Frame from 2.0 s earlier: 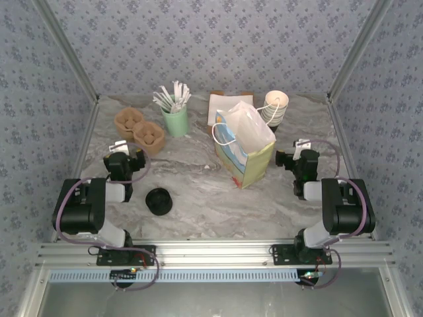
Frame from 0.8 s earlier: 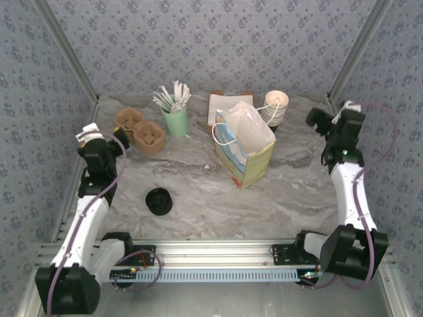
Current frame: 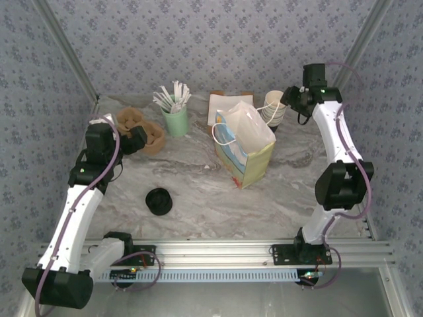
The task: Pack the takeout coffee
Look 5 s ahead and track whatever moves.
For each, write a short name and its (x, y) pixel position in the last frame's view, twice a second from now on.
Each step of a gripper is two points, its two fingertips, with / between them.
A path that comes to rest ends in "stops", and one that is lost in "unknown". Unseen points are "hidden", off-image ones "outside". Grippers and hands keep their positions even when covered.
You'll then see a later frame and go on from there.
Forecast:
green paper cup: (275, 104) (275, 104) (275, 104) (274, 101) (278, 89) (292, 75) (241, 127) (202, 162) (184, 175) (187, 171) (189, 168)
robot's left gripper: (116, 140)/(139, 131) (117, 140)/(140, 130) (117, 140)/(140, 130) (117, 140)/(140, 131) (116, 140)/(140, 131) (124, 137)/(147, 130) (125, 142)/(149, 135) (121, 153)/(145, 146) (123, 160)/(147, 153) stops
robot's right gripper: (287, 100)/(299, 107) (286, 98)/(294, 103) (285, 98)/(289, 101) (285, 101)/(287, 102) (290, 89)/(290, 89) (314, 71)/(315, 71) (263, 115)/(263, 115) (206, 164)/(206, 163) (193, 168)/(193, 168) (199, 161)/(199, 161) (198, 161)/(200, 160)

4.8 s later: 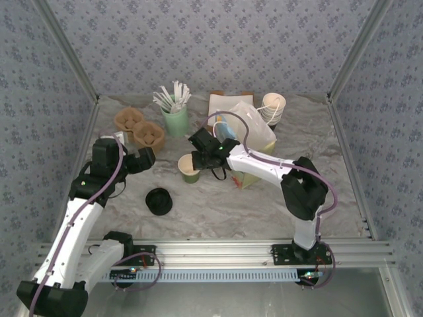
black plastic lid: (159, 200) (159, 200) (159, 200) (159, 200) (159, 200) (159, 200) (160, 191) (162, 173) (169, 165) (173, 164) (177, 163)
colourful paper bag: (245, 145) (245, 145) (245, 145) (251, 144) (253, 143) stops
robot's left gripper: (126, 159)/(149, 152) (127, 162)/(150, 154) (134, 186)/(154, 178) (140, 205)/(153, 198) (144, 204)/(152, 200) (146, 204)/(151, 202) (147, 199)/(150, 198) (148, 174)/(151, 173) (159, 168)/(162, 167) (162, 165)/(165, 164) (162, 165)/(165, 165)
robot's right gripper: (200, 161)/(200, 161) (195, 161)/(205, 159) (201, 154)/(212, 153) (211, 152)/(223, 151) (214, 151)/(226, 150) (207, 147)/(218, 147) (201, 149)/(212, 150) (191, 155)/(201, 155) (183, 161)/(191, 160) (181, 162)/(188, 162) (185, 161)/(187, 160)

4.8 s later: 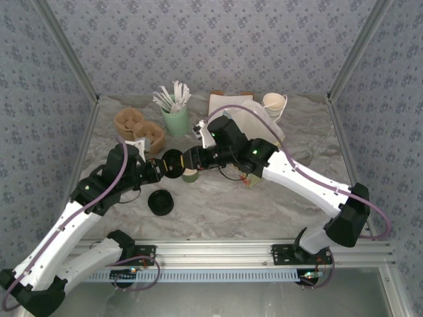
black plastic lid: (173, 164) (184, 162) (195, 160) (200, 159) (201, 159) (202, 159) (202, 160) (190, 151) (187, 154) (185, 157) (183, 160)
robot's left gripper: (162, 165)/(165, 165) (160, 162)/(170, 161) (168, 153)/(176, 161) (189, 167)/(194, 179) (192, 165)/(196, 176) (193, 166)/(194, 171) (193, 168)/(193, 169) (182, 162)/(183, 163) (165, 157)/(166, 157) (174, 164)/(174, 164) (178, 164)/(178, 164)
robot's right gripper: (182, 162)/(186, 161) (191, 157)/(193, 157) (206, 156)/(208, 156) (212, 156)/(214, 157) (212, 156)/(214, 157) (213, 156)/(214, 157) (212, 154)/(217, 156) (211, 150)/(221, 152) (195, 161)/(205, 161) (199, 154)/(209, 156) (196, 154)/(205, 157)

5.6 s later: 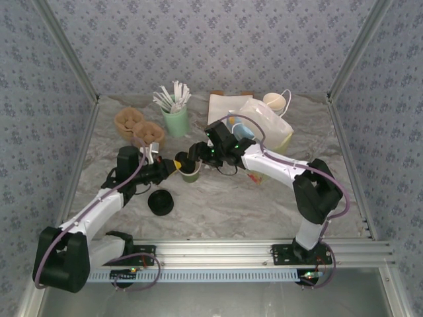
robot's left gripper: (179, 166)/(179, 165) (178, 167)/(178, 166) (178, 169)/(180, 167) (177, 171)/(180, 168) (176, 170)/(181, 166) (176, 164)/(181, 160) (178, 165)/(183, 160) (177, 160)/(184, 156) (181, 164)/(189, 161) stops
robot's right gripper: (191, 155)/(202, 159) (190, 155)/(202, 159) (188, 154)/(200, 159) (188, 155)/(200, 159) (188, 156)/(200, 160) (188, 156)/(200, 160) (190, 157)/(202, 160) (193, 160)/(203, 162) (194, 160)/(203, 162) (197, 164)/(207, 165) (197, 164)/(206, 165)

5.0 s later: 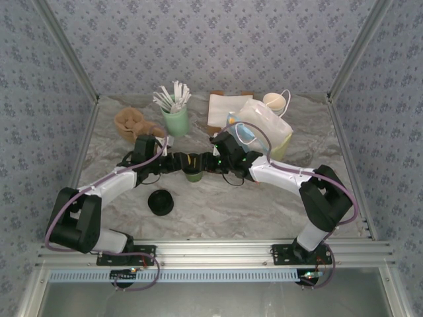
brown pulp cup carrier: (139, 128) (139, 128) (139, 128) (139, 128) (140, 128) (140, 128) (141, 128) (140, 124) (138, 116) (143, 111) (173, 117)
robot's left gripper: (183, 163)/(190, 161) (183, 163)/(190, 161) (181, 165)/(190, 163) (179, 164)/(189, 161) (143, 144)/(154, 138) (128, 143)/(136, 134) (132, 139)/(137, 134) (138, 137)/(141, 134) (139, 135)/(140, 134) (134, 120)/(135, 119) (168, 131)/(168, 131)
robot's right gripper: (197, 164)/(206, 165) (198, 164)/(206, 167) (200, 163)/(211, 165) (198, 158)/(209, 160) (195, 159)/(207, 161) (191, 158)/(203, 160) (191, 154)/(202, 156) (191, 144)/(204, 145) (198, 137)/(210, 139) (204, 127)/(214, 128) (207, 129)/(214, 126)

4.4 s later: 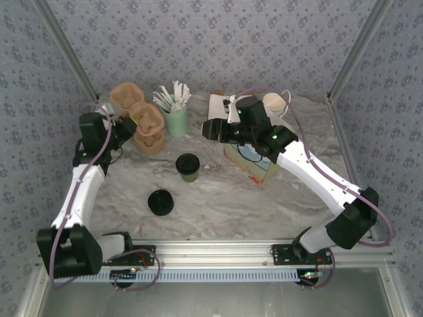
brown pulp cup carrier: (137, 110) (167, 116) (192, 120) (192, 122) (193, 123) (185, 136) (185, 143) (184, 148) (184, 148) (187, 148) (191, 145)
robot's left gripper: (134, 122)/(135, 121) (161, 127)/(161, 127) (182, 135)/(183, 135) (185, 134)/(186, 134) (171, 127)/(180, 132) (170, 134)/(182, 149) (176, 142)/(186, 159) (179, 139)/(187, 155) (182, 142)/(188, 154) (183, 144)/(188, 153) (187, 142)/(192, 149)
robot's right gripper: (203, 129)/(214, 131) (207, 126)/(215, 125) (209, 136)/(214, 132) (213, 137)/(214, 137) (213, 141)/(214, 141) (202, 152)/(202, 152) (202, 156)/(202, 156) (201, 161)/(201, 161) (201, 160)/(201, 160) (200, 160)/(204, 157) (257, 122)/(269, 120)

